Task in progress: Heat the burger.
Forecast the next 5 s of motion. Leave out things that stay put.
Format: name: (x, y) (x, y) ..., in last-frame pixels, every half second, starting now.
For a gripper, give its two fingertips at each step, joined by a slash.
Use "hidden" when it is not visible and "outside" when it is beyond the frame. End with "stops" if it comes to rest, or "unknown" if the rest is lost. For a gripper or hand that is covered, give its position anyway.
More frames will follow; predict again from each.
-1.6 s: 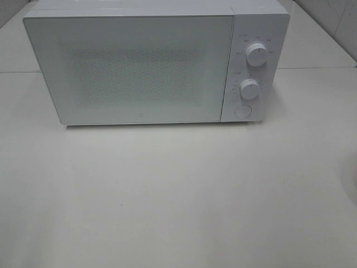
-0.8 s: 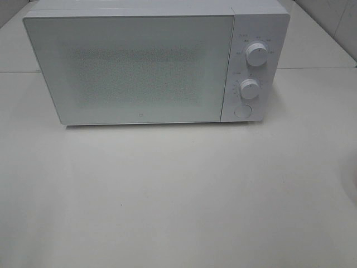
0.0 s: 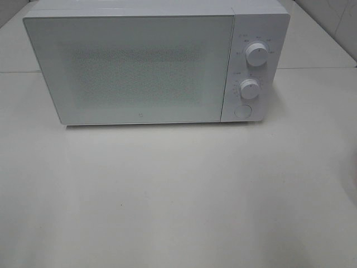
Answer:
black robot gripper: outside outside outside (318, 100)/(312, 119) (293, 110)/(290, 124) (268, 120)/(269, 128) (250, 121)/(252, 126) (243, 114)/(244, 119) (239, 115)/(241, 120) (239, 111)/(240, 116) (238, 109)/(240, 114)

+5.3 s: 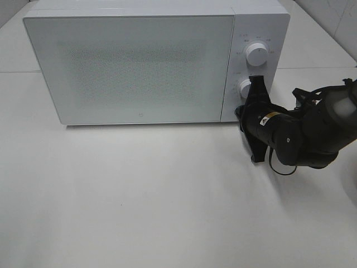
white microwave door: (134, 71) (134, 71) (134, 71) (126, 79) (108, 99) (89, 119) (83, 122) stops
black robot gripper: (236, 109)/(238, 114) (236, 109)/(238, 114) (236, 109)/(238, 114) (236, 109)/(238, 114) (236, 109)/(238, 114) (236, 108)/(238, 113) (238, 108)/(239, 113) (237, 111)/(239, 116) (244, 112)/(246, 117) (255, 121)/(258, 126) (251, 161)/(254, 169)

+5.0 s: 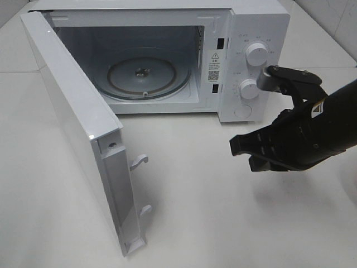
black robot gripper: (251, 161)/(254, 169) (291, 174)/(296, 183) (304, 163)/(309, 161) (322, 161)/(328, 154) (335, 167)/(341, 161) (342, 176)/(349, 169) (346, 184)/(355, 177) (343, 193)/(353, 183) (343, 199)/(353, 187) (349, 200)/(356, 189) (353, 200)/(356, 190)

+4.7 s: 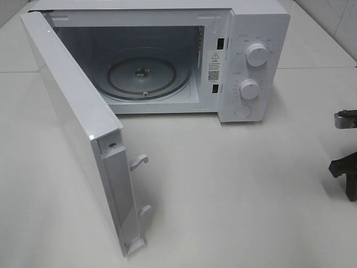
pink plate: hidden hidden hidden hidden (354, 157) (350, 166) (332, 166) (293, 163) (246, 168) (206, 160) (185, 145)
burger: hidden hidden hidden hidden hidden hidden (343, 146) (297, 139) (235, 138) (194, 129) (174, 115)
black robot gripper: (352, 201)/(356, 190) (353, 199)/(356, 190) (354, 196)/(356, 191) (353, 189)/(354, 188) (350, 178)/(351, 183) (340, 182)/(341, 189) (331, 188)/(332, 195) (313, 184)/(313, 192) (281, 181)/(281, 190) (243, 173)/(243, 182) (219, 158)/(219, 166)

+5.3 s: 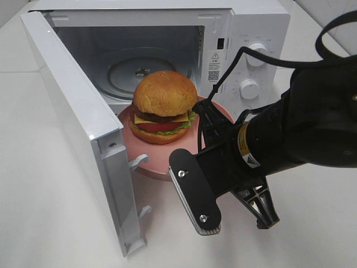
pink plate: (176, 137) (168, 131) (163, 126) (160, 121) (156, 117) (150, 104) (151, 102) (145, 94) (138, 85) (129, 78) (128, 71)
burger: (163, 108) (156, 101) (153, 97) (150, 93) (147, 89) (142, 77) (145, 76) (141, 69) (135, 60) (126, 55) (127, 50)
black robot gripper: (208, 150)/(208, 158) (198, 142)/(198, 151) (193, 136)/(193, 144) (188, 131)/(188, 139) (183, 125)/(183, 133) (175, 112)/(175, 120) (176, 109)/(176, 117) (168, 101)/(168, 109) (159, 92)/(159, 99) (147, 85)/(148, 92) (144, 78)/(144, 85)

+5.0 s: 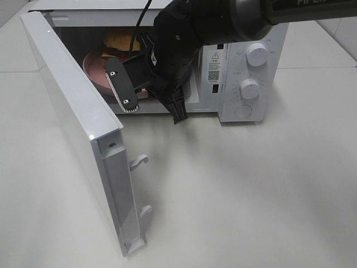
pink plate: (128, 71) (136, 73) (134, 70) (133, 70) (137, 64) (137, 65) (135, 68) (135, 70) (133, 70) stops
burger: (127, 50) (134, 51) (132, 50) (132, 49) (136, 44) (136, 45) (133, 48) (133, 49) (131, 51) stops
black robot gripper: (144, 78)/(144, 85) (150, 79)/(150, 86) (145, 76)/(146, 83) (144, 76)/(144, 83) (148, 72)/(149, 78) (148, 72)/(148, 79) (145, 75)/(146, 82) (145, 77)/(145, 83) (142, 75)/(145, 87) (141, 72)/(147, 96) (142, 68)/(151, 97)

